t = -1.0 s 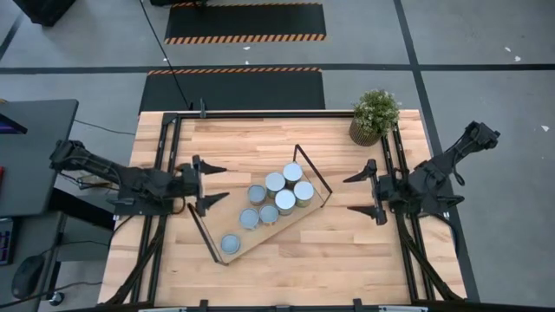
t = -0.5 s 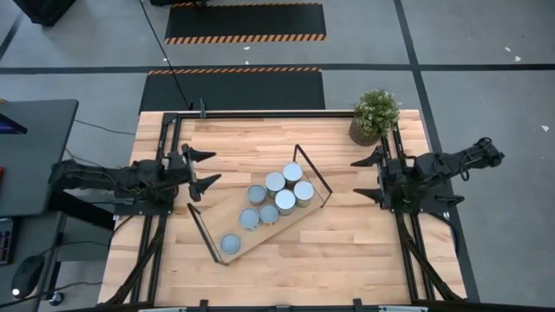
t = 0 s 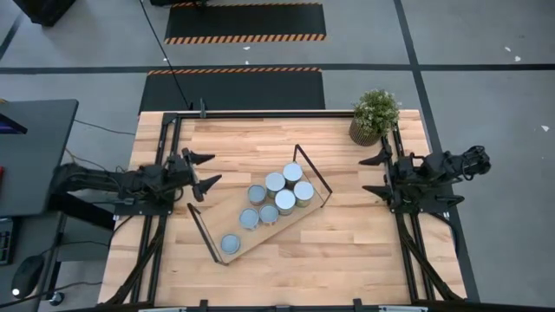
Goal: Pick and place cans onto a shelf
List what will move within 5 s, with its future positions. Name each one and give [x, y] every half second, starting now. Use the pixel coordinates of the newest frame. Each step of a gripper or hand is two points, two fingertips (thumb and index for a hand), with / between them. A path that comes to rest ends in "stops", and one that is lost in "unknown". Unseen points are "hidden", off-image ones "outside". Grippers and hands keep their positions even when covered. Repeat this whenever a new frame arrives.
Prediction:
human hand: outside outside outside outside outside outside outside [5, 271]/[22, 266] [10, 277]/[26, 263] [13, 280]/[30, 263] [5, 276]/[18, 263]
robot's right gripper: [361, 187]/[358, 163] [363, 183]/[360, 159] [353, 192]/[352, 167] [348, 190]/[348, 168] stops

